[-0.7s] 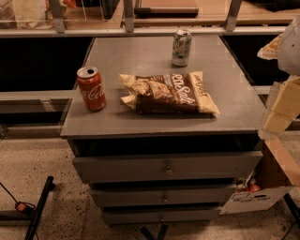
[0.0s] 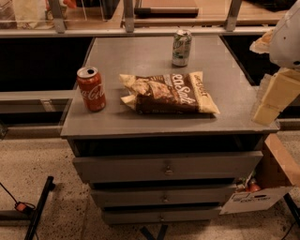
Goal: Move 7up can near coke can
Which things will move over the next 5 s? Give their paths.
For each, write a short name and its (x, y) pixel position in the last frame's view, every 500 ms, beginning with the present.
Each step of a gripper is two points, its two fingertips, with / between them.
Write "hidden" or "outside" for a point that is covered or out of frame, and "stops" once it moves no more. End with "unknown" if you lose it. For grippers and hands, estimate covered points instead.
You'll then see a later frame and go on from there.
robot gripper: (258, 120)/(251, 48) (239, 105)/(239, 36) (219, 91)/(227, 24) (210, 87)/(228, 28) (198, 80)/(229, 32) (187, 68)/(216, 32) (184, 64)/(211, 31) (181, 62)/(208, 31) (174, 59)/(198, 33) (165, 56)/(187, 35) (165, 52)/(178, 38)

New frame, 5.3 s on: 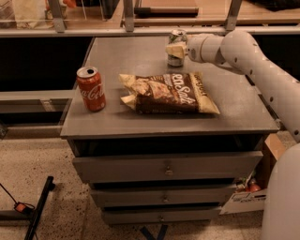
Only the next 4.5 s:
green and silver 7up can: (177, 48) (176, 46) (166, 40) (144, 41) (126, 45) (112, 50) (107, 54) (105, 58) (106, 65) (107, 66)
robot gripper: (167, 49)/(172, 41) (167, 47)/(171, 40) (157, 41)/(162, 34) (135, 42)/(140, 35) (117, 46)/(123, 38) (104, 50)/(110, 42) (98, 54)/(105, 45) (97, 59)/(106, 45) (99, 66)/(116, 37) (112, 59)/(129, 30)

